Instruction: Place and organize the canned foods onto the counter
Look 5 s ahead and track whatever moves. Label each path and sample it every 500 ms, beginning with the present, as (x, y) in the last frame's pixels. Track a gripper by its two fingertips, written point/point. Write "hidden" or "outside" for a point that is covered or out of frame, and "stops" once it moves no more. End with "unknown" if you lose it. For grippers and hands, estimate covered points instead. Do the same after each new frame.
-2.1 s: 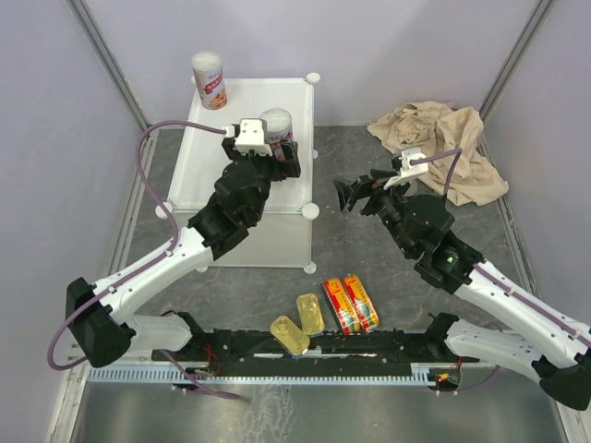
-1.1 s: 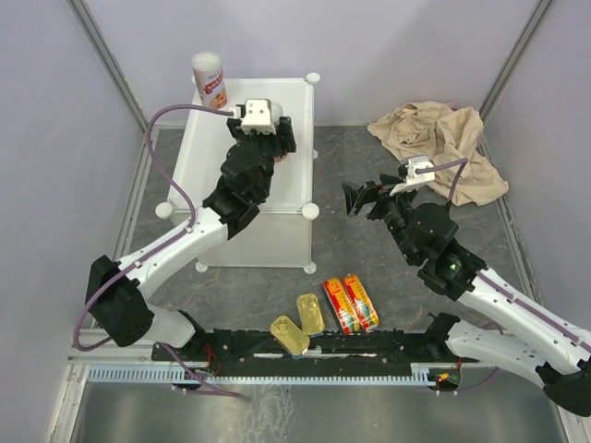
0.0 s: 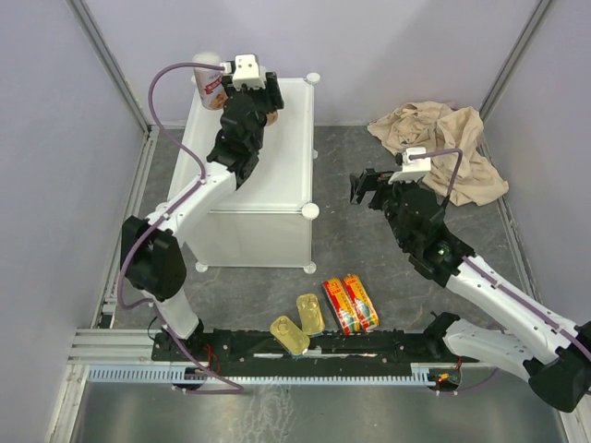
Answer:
tall white can with red label: (260, 96) (256, 83) (256, 79) (253, 78) stops
robot's left gripper: (248, 80)/(274, 78) (243, 69)/(268, 65) (245, 64)/(270, 62) (242, 65)/(271, 63) (239, 75)/(270, 74) (233, 82)/(265, 80) (231, 84)/(264, 81) (230, 83)/(263, 81) (232, 85)/(265, 83) (232, 84)/(266, 82) (234, 94)/(269, 92)
robot's right gripper: (353, 174)/(387, 171) (363, 167)/(396, 168) (364, 166)/(396, 168) (368, 166)/(399, 170) (368, 168)/(400, 173) (369, 168)/(401, 173) (369, 169)/(401, 174) (369, 170)/(400, 175) (370, 172)/(401, 177) (371, 172)/(402, 177) (374, 177)/(405, 184)

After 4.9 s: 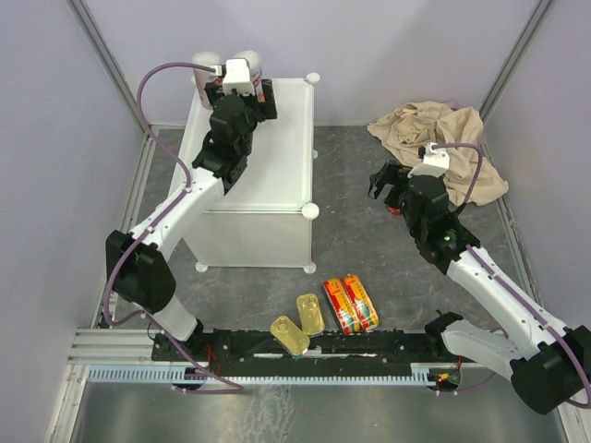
dark blue tomato can: (398, 197) (398, 197) (398, 197) (398, 197) (398, 197) (398, 197) (398, 197) (394, 201) (392, 199) (388, 187) (381, 163)
robot's left gripper: (232, 93)/(267, 90) (244, 106)/(280, 104) (257, 118)/(294, 118) (271, 127)/(308, 129) (275, 129)/(311, 131) (277, 130)/(313, 131) (277, 130)/(314, 131) (269, 131)/(305, 131) (256, 131)/(293, 128) (249, 131)/(286, 127) (247, 129)/(285, 125)
robot's right gripper: (373, 176)/(405, 182) (385, 184)/(416, 194) (391, 188)/(422, 199) (399, 194)/(428, 207) (393, 197)/(422, 207) (391, 191)/(420, 200) (393, 188)/(416, 195) (388, 193)/(411, 198) (385, 195)/(409, 198) (380, 185)/(406, 185) (374, 163)/(402, 160)

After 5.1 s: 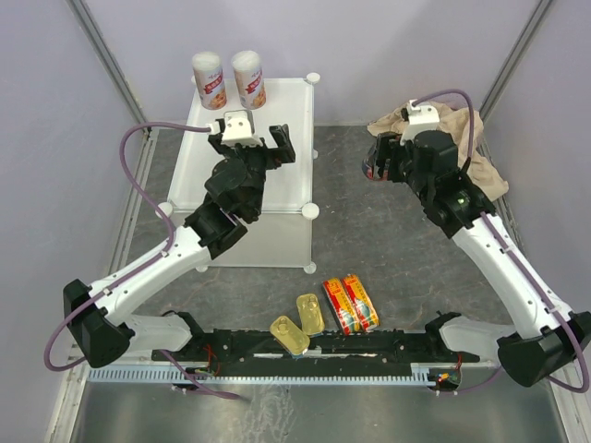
dark blue tomato can: (380, 160) (355, 137) (328, 127) (308, 123) (295, 119) (288, 115) stops
robot's left gripper: (246, 130)/(284, 125) (236, 124)/(274, 118) (228, 123)/(265, 117) (226, 127)/(263, 122) (222, 129)/(258, 123) (223, 127)/(258, 123) (230, 127)/(264, 125) (233, 127)/(267, 126) (244, 126)/(277, 129) (267, 129)/(300, 131) (271, 125)/(304, 126)
robot's right gripper: (373, 157)/(401, 153) (347, 137)/(376, 129) (317, 129)/(346, 117) (300, 126)/(328, 112) (283, 119)/(310, 106) (277, 114)/(304, 101) (274, 109)/(307, 95) (276, 97)/(311, 85) (309, 102)/(347, 93) (354, 139)/(392, 133) (362, 153)/(399, 148)

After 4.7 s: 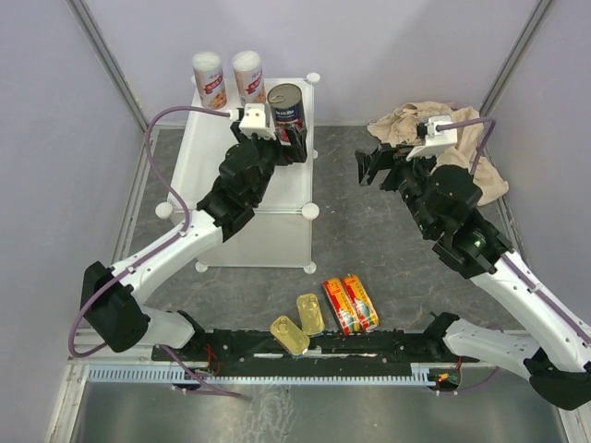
dark blue tomato can: (287, 113) (287, 113) (287, 113) (286, 108) (288, 100) (290, 92) (291, 84) stops
robot's left gripper: (269, 127)/(303, 129) (272, 122)/(305, 123) (273, 118)/(304, 120) (272, 115)/(301, 117) (275, 107)/(303, 110) (278, 98)/(306, 100) (278, 91)/(306, 92) (279, 88)/(307, 90) (277, 89)/(308, 91) (276, 90)/(308, 93) (274, 93)/(307, 95)
robot's right gripper: (358, 149)/(395, 144) (364, 154)/(400, 150) (363, 156)/(400, 152) (363, 156)/(400, 152) stops

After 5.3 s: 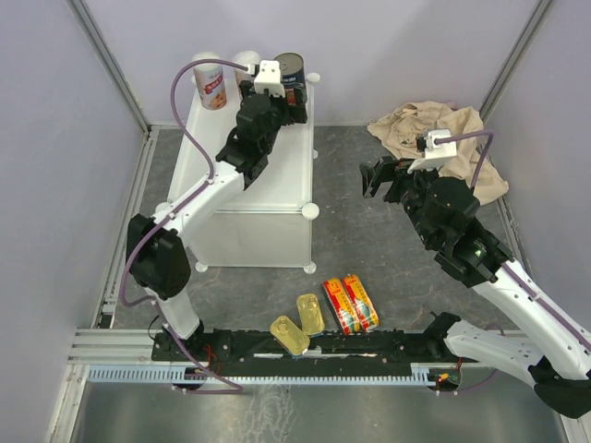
red and yellow rectangular tin: (360, 302) (360, 302) (360, 302) (360, 302) (360, 302) (360, 302) (361, 302) (367, 300) (375, 291) (379, 264) (383, 243)
robot's left gripper: (269, 93)/(302, 95) (261, 102)/(295, 104) (255, 130)/(292, 132) (261, 166)/(295, 169) (267, 175)/(301, 179) (269, 176)/(303, 180) (270, 177)/(304, 181) (271, 177)/(305, 181) (271, 177)/(304, 182) (267, 179)/(301, 183) (266, 178)/(300, 183)
robot's right gripper: (362, 163)/(399, 158) (357, 183)/(392, 179) (355, 231)/(386, 225) (353, 260)/(382, 255) (351, 278)/(378, 273) (344, 286)/(370, 280) (343, 288)/(369, 281) (350, 286)/(363, 283) (357, 276)/(372, 272) (364, 247)/(379, 243) (374, 226)/(389, 223)

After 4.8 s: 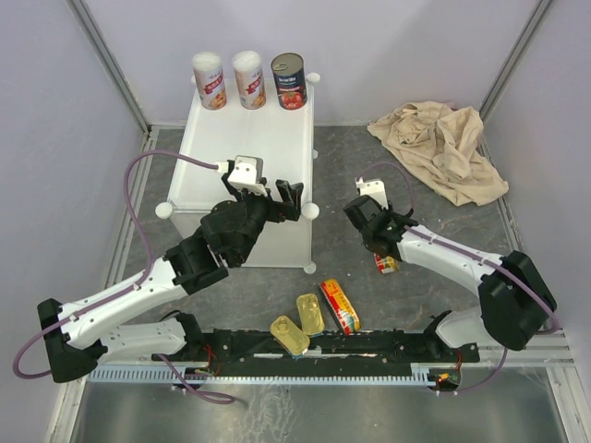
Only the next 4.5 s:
red and yellow rectangular tin: (381, 247) (383, 241) (385, 238) (388, 239) (386, 240) (387, 238) (393, 234) (398, 233) stops
robot's right gripper: (371, 231)/(387, 228) (374, 222)/(388, 219) (376, 224)/(390, 221) (369, 225)/(395, 220) (375, 224)/(393, 222) (385, 222)/(400, 220) (392, 217)/(405, 213) (387, 219)/(407, 212) (383, 219)/(405, 213) (377, 215)/(402, 213)

